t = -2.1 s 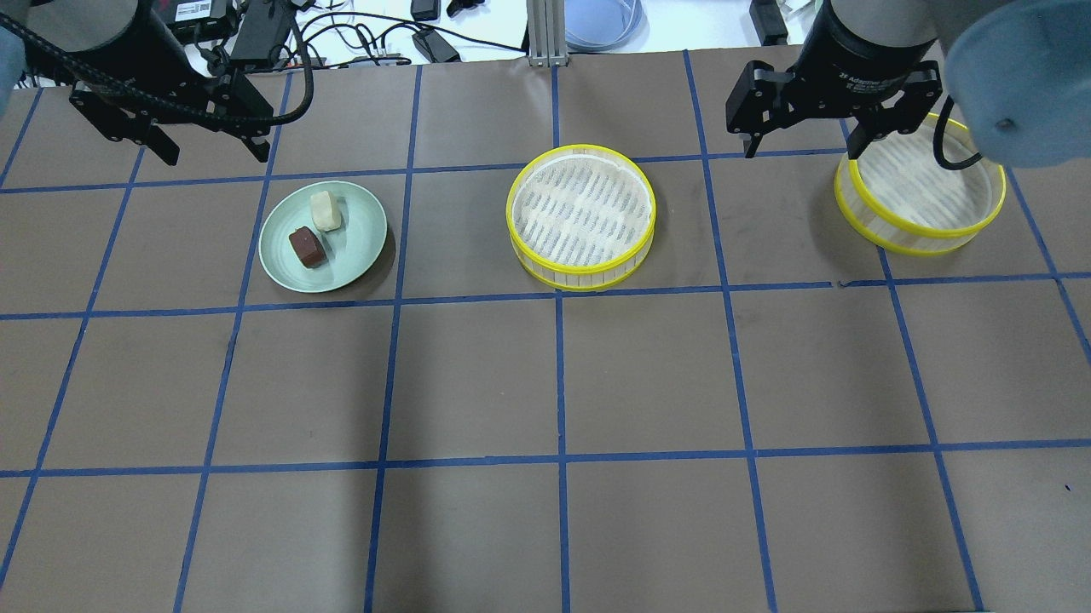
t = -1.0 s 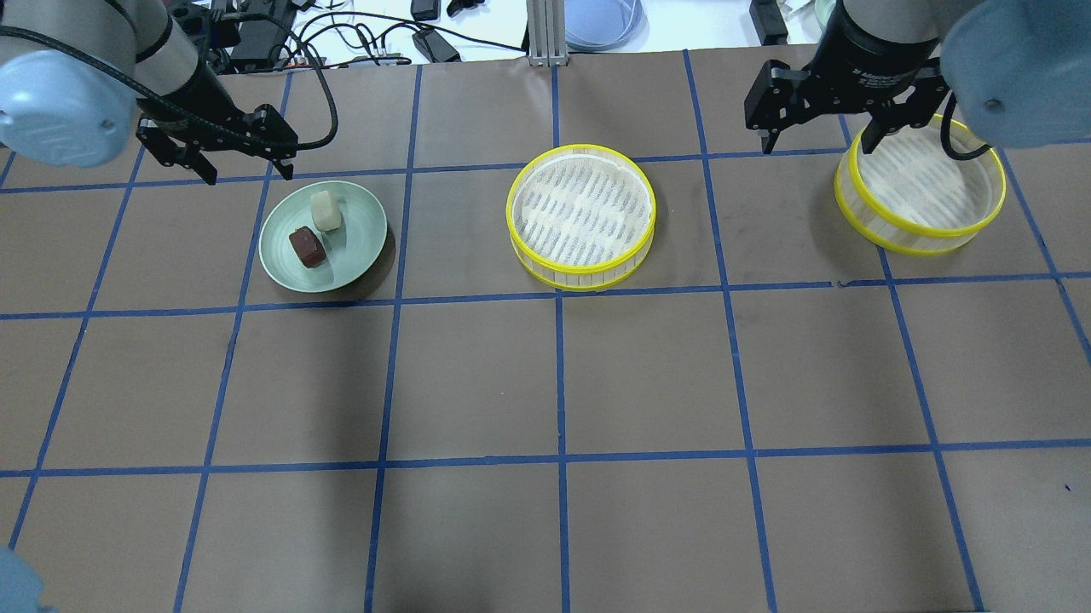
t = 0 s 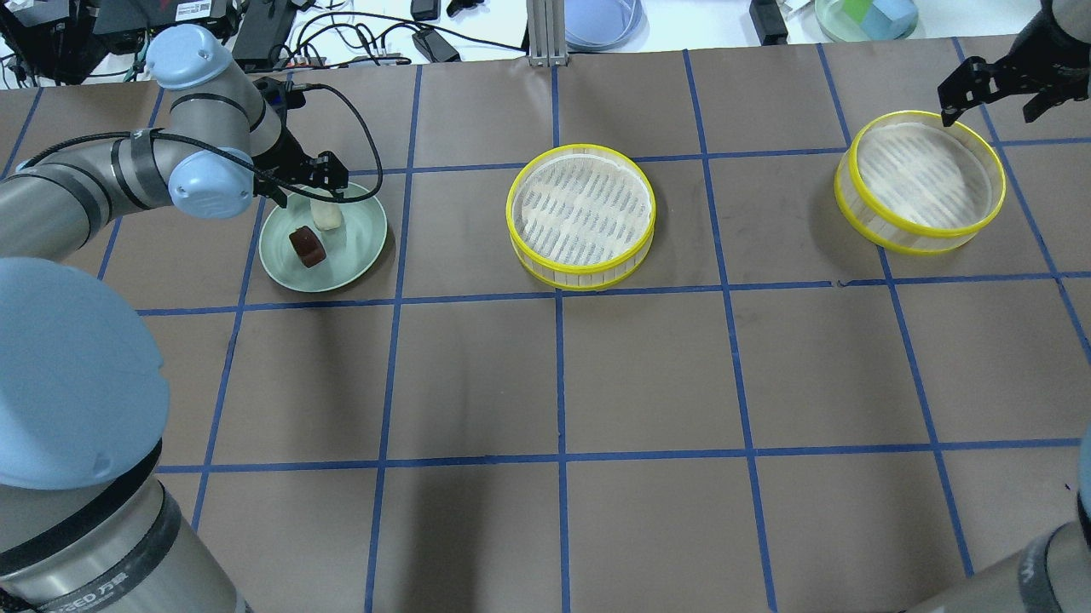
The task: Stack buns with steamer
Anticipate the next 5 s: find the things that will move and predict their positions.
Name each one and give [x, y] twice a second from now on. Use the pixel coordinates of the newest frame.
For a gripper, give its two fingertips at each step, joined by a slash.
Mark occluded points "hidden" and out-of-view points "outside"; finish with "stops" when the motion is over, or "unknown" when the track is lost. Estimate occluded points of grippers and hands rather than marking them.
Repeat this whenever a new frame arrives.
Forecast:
white bun: [326, 209] [324, 203] [349, 178] [448, 144] [524, 177] [552, 198] [557, 201] [557, 201] [557, 201] hidden hidden
yellow-rimmed steamer tray: [919, 182] [919, 182] [919, 182] [919, 182] [919, 182] [925, 189] [927, 187] [896, 157] [808, 131] [701, 148] [603, 165]
robot's left gripper: [289, 208]/[340, 202] [318, 219]/[338, 216] [338, 177]/[345, 174] [456, 144]/[460, 141] [530, 176]/[534, 174] [541, 210]/[558, 200] [519, 216]/[569, 188] [481, 191]/[533, 160] [312, 171]/[371, 150] [255, 216]/[312, 198] [271, 254]/[324, 231]
robot's right gripper: [951, 120]/[1026, 117] [996, 134]/[1059, 130] [982, 158]/[1035, 153] [978, 176]/[1016, 171] [979, 181]/[1008, 177] [986, 186]/[995, 185] [1002, 175]/[1007, 174] [971, 141]/[977, 140] [881, 116]/[888, 116] [762, 135]/[768, 135] [679, 166]/[685, 167]

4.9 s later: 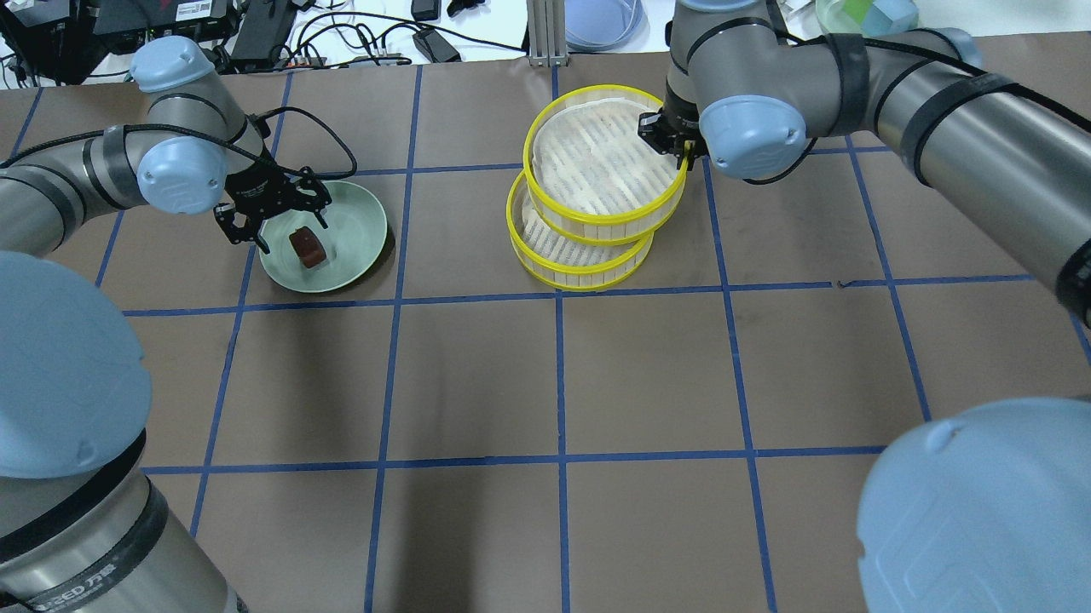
brown bun: [307, 247] [307, 247] [307, 247] [311, 223] [299, 186] [334, 151] [437, 136] [480, 154] [523, 173] [556, 173] [571, 162]
yellow-rimmed steamer tray: [605, 163] [586, 174] [581, 182] [580, 188] stops
robot's left gripper: [270, 252]/[323, 229] [280, 269]/[330, 243] [294, 265]/[332, 243] [311, 232]/[321, 225] [297, 189]/[305, 184] [328, 150]/[335, 145] [435, 139]/[441, 132] [519, 171]/[524, 164] [534, 182]/[547, 166] [512, 182]/[555, 134] [405, 149]/[458, 110]
robot's right gripper: [684, 163]/[690, 164] [660, 181]/[665, 182] [656, 190]/[662, 191] [654, 194]/[660, 195] [655, 200]/[661, 201] [645, 200]/[674, 205] [634, 165]/[701, 176] [684, 163]/[769, 172] [761, 151]/[854, 150] stops

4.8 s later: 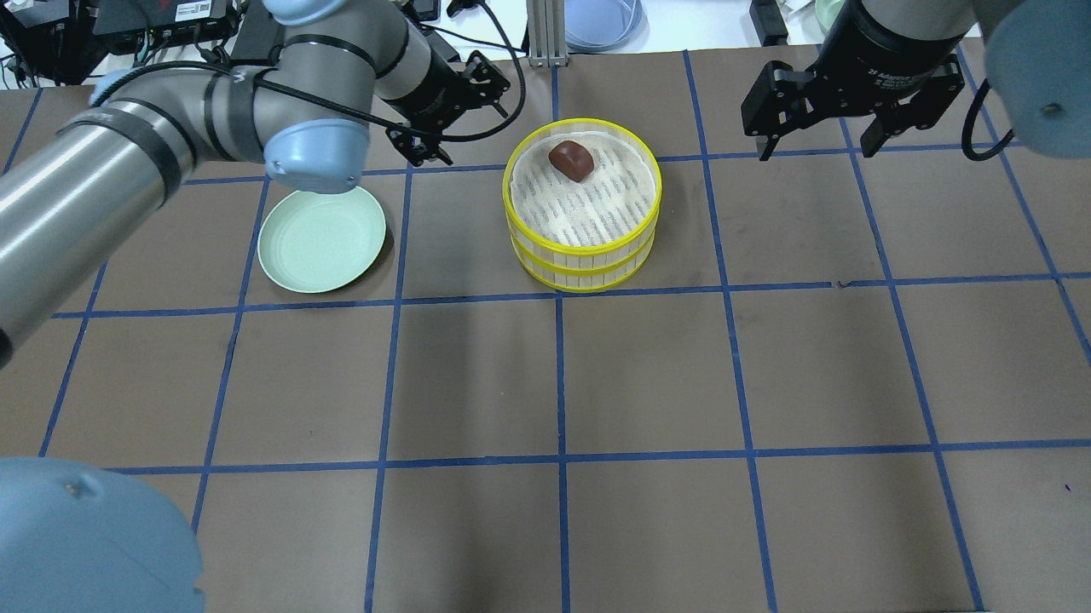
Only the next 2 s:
robot's left gripper: [452, 161]/[501, 118] [329, 135]/[389, 108] [209, 158]/[287, 146] [198, 188]/[280, 179] [201, 190]/[281, 189]

